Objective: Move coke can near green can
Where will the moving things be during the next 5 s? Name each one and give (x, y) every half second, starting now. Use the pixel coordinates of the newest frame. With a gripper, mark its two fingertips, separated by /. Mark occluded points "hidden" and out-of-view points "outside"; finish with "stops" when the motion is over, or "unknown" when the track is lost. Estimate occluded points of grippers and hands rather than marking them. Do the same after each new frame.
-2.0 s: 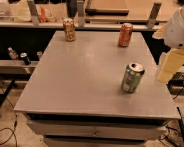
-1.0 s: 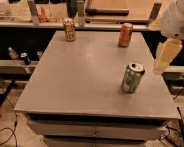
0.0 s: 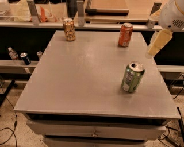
robot gripper with yellow fingers: (148, 57)/(149, 18) (144, 55)/(152, 23) (141, 55)/(151, 25) (137, 54)/(147, 26) (133, 54)/(143, 27) (131, 53)/(141, 28) (129, 52)/(141, 28) (130, 49)/(144, 28) (129, 47)/(145, 27) (127, 44)/(143, 26) (122, 43)/(139, 26)

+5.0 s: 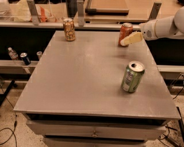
red Coca-Cola can: (126, 35) (126, 35) (126, 35) (126, 35) (124, 35) (123, 35) (124, 33) (128, 31) (132, 32) (137, 34) (141, 36)
robot gripper with yellow fingers: (122, 43)/(139, 26) (119, 42)/(135, 25) (117, 40)/(132, 25) (116, 38)/(129, 25) (116, 35)/(125, 25) (118, 33)/(122, 25) (119, 31)/(123, 24) (122, 29)/(126, 22) (127, 31)/(130, 22) (132, 33)/(134, 23) (136, 35)/(139, 25)

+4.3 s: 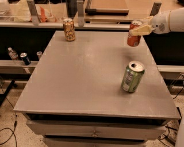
red Coca-Cola can: (135, 33) (139, 35) (144, 37) (148, 39) (152, 42) (155, 46) (156, 50) (156, 53) (152, 53) (151, 54) (152, 54)
robot gripper with yellow fingers: (130, 32)/(133, 23) (135, 35)/(137, 24) (139, 37)/(141, 26) (144, 39)/(145, 27) (148, 42)/(150, 30) (151, 47)/(152, 34) (154, 51)/(153, 37) (155, 54)/(153, 40) (152, 54)/(149, 40) (150, 55)/(147, 41) (151, 56)/(148, 41)

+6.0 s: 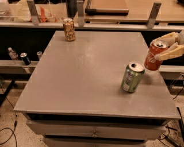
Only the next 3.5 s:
red Coca-Cola can: (156, 55) (158, 60) (159, 64) (161, 68) (160, 71) stops
robot gripper with yellow fingers: (155, 57)/(152, 43) (157, 62)/(153, 47) (159, 67)/(154, 51) (161, 71)/(155, 55) (160, 74)/(155, 58) (159, 75)/(154, 59) (164, 81)/(153, 56) (171, 88)/(152, 52)

